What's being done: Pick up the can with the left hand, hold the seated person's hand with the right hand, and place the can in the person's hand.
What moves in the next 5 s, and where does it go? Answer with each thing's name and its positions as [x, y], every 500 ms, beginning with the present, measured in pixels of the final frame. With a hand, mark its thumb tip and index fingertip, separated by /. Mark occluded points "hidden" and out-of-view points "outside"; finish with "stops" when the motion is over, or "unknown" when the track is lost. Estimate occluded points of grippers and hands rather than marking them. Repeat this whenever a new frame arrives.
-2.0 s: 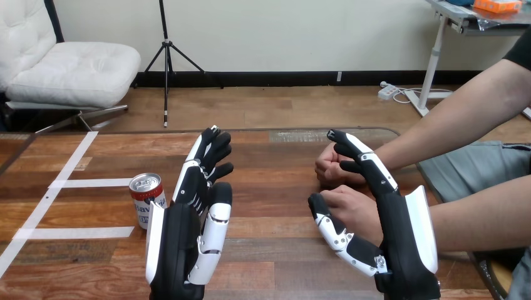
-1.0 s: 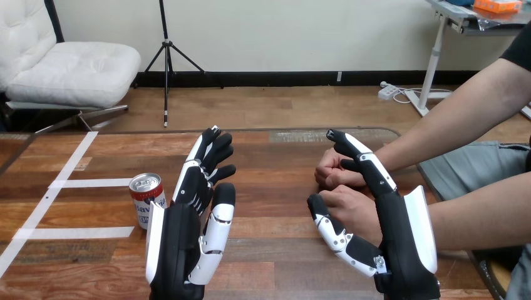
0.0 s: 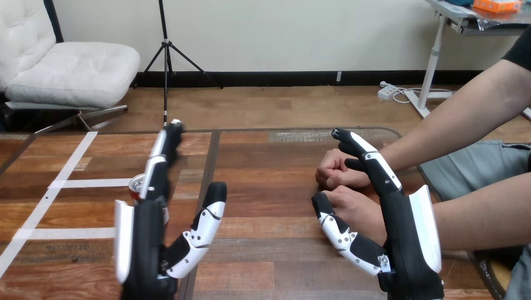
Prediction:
left robot hand: [218, 186]/[178, 123] [221, 192]/[156, 117] [207, 192]/[141, 106] [196, 193]/[124, 105] [192, 191]/[124, 107] [185, 182]/[116, 101] [184, 189]/[122, 114] [185, 193]/[127, 127] [184, 194]/[129, 133] [189, 196]/[136, 141] [191, 200]/[138, 147]

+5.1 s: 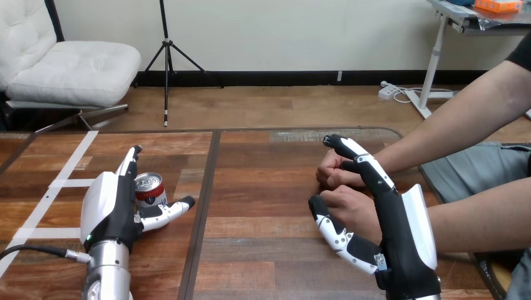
red and white can: [151, 201] [151, 201] [151, 201] [152, 203] [156, 206] [160, 209] [162, 211] stops
left robot hand: [192, 201]/[139, 148] [189, 203]/[139, 151] [185, 200]/[143, 153] [179, 194]/[146, 156] [179, 194]/[149, 162] [180, 193]/[152, 168] [181, 192]/[154, 170] [182, 193]/[155, 170] [183, 193]/[157, 170] [184, 193]/[157, 169] [186, 195]/[160, 166]

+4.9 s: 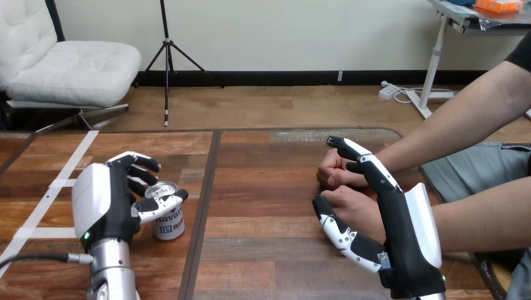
red and white can: [165, 211] [167, 208] [168, 209] [168, 210] [168, 210] [169, 210] [169, 209] [170, 208] [171, 209] [172, 208] [177, 204]
left robot hand: [185, 194]/[158, 167] [190, 200]/[166, 160] [196, 203]/[172, 159] [197, 205]/[174, 158] [196, 209]/[172, 162] [194, 216]/[171, 167] [188, 235]/[168, 178] [186, 236]/[165, 182] [189, 233]/[165, 183] [193, 228]/[171, 187] [199, 222]/[178, 186]

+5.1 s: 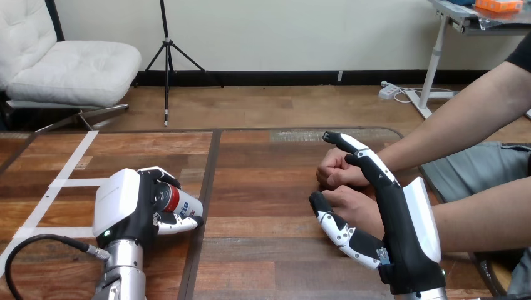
red and white can: [178, 203] [176, 203] [175, 204] [174, 202] [173, 201] [178, 200] [188, 194] [198, 188] [208, 184] [219, 183] [230, 188]
left robot hand: [200, 221]/[179, 186] [200, 220]/[178, 187] [200, 219]/[177, 187] [199, 215]/[176, 184] [199, 214]/[176, 184] [204, 213]/[181, 182] [215, 207]/[191, 174] [227, 201]/[201, 167] [238, 198]/[212, 161] [251, 199]/[225, 159] [263, 205]/[238, 164]
right robot hand: [315, 196]/[325, 136] [315, 196]/[324, 137] [316, 196]/[325, 137] [316, 196]/[325, 137] [316, 197]/[326, 137] [318, 198]/[331, 134] [324, 199]/[343, 128] [329, 200]/[355, 122] [337, 206]/[362, 120] [349, 221]/[363, 125] [374, 243]/[370, 152]

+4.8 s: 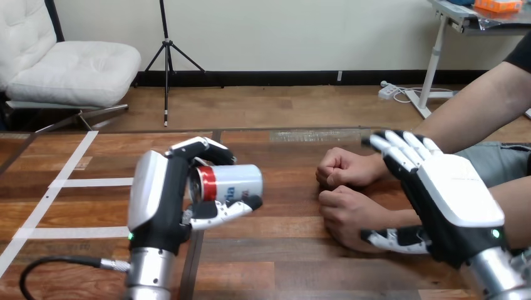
red and white can: [226, 185] [235, 192] [243, 197] [246, 199] [247, 201] [249, 202] [248, 202] [249, 199] stops
left robot hand: [259, 201]/[234, 161] [269, 210]/[244, 168] [276, 215]/[252, 172] [279, 217]/[255, 174] [281, 220]/[257, 176] [282, 222]/[259, 177] [282, 222]/[259, 177] [284, 219]/[260, 173] stops
right robot hand: [363, 235]/[363, 141] [391, 255]/[379, 169] [407, 254]/[386, 176] [411, 249]/[386, 175] [414, 254]/[386, 183] [418, 263]/[389, 198] [422, 263]/[394, 203] [425, 263]/[399, 205] [435, 267]/[411, 211] [433, 264]/[410, 210] [430, 262]/[410, 209]

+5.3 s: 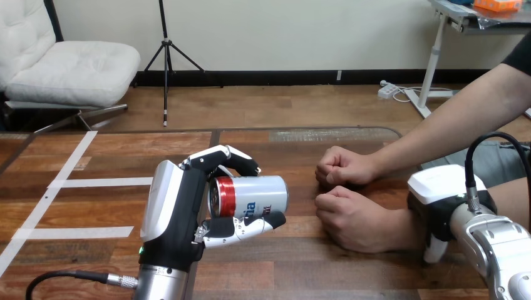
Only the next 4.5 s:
red and white can: [248, 197] [247, 197] [246, 197] [246, 197] [246, 197] [246, 198] [248, 200] [252, 203] [258, 206] [269, 209]
left robot hand: [283, 218]/[258, 172] [281, 217]/[256, 171] [280, 217]/[255, 171] [280, 217]/[255, 171] [280, 217]/[255, 171] [280, 218]/[255, 171] [282, 221]/[259, 174] [286, 226]/[264, 178] [291, 230]/[270, 182] [301, 235]/[282, 186]
right robot hand: [429, 260]/[410, 208] [420, 256]/[405, 204] [412, 254]/[402, 201] [408, 247]/[399, 195] [407, 239]/[398, 186] [404, 234]/[397, 180] [402, 231]/[396, 175] [400, 228]/[394, 171] [397, 227]/[392, 170] [395, 226]/[390, 169]
human hand on the left: [320, 195]/[320, 206] [319, 192]/[316, 206] [319, 188]/[312, 205] [306, 186]/[298, 205] [303, 175]/[285, 213] [300, 168]/[279, 219] [299, 162]/[276, 226] [300, 158]/[277, 233] [302, 156]/[281, 238] [309, 163]/[288, 240]

